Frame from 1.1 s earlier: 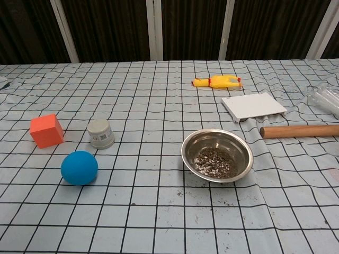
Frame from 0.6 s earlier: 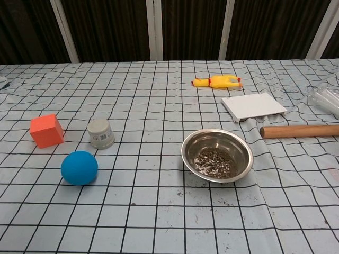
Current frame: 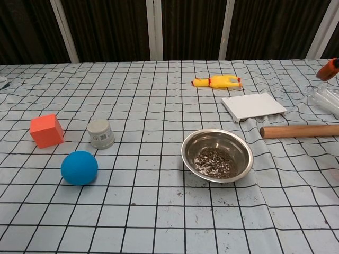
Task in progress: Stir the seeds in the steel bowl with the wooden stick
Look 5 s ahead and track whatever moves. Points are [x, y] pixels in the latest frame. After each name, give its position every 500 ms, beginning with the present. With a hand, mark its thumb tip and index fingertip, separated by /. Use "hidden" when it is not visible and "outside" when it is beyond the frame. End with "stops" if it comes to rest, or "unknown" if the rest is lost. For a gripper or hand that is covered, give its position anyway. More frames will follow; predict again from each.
wooden stick: [306, 131] [306, 131] [306, 131] [306, 131] [306, 131] [306, 130] [306, 128] [307, 121] [300, 104] [290, 77] [274, 64]
right robot hand: [338, 112]/[319, 79] [296, 134]/[285, 107] [284, 140]/[276, 120] [283, 141]/[276, 123] [280, 139]/[275, 126] [278, 135]/[274, 124] [277, 131]/[274, 120] [280, 122]/[278, 110] [278, 94]/[280, 77] [280, 51]/[287, 25] [271, 33]/[281, 5]

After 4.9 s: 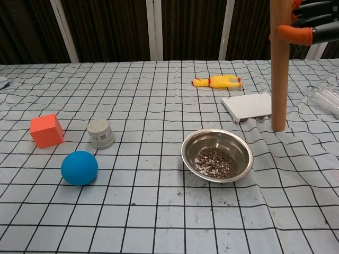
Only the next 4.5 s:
wooden stick: [280, 61] [237, 80] [225, 96] [221, 104] [220, 90] [222, 99] [224, 95] [267, 50] [334, 70] [295, 120]
right robot hand: [276, 31]/[287, 3] [234, 47]/[245, 18] [221, 67]/[231, 40] [215, 77]/[225, 50] [215, 61]/[227, 34] [219, 71]/[232, 48] [220, 67]/[234, 43] [265, 12]/[275, 1] [323, 48]/[331, 15] [316, 111]/[295, 58]

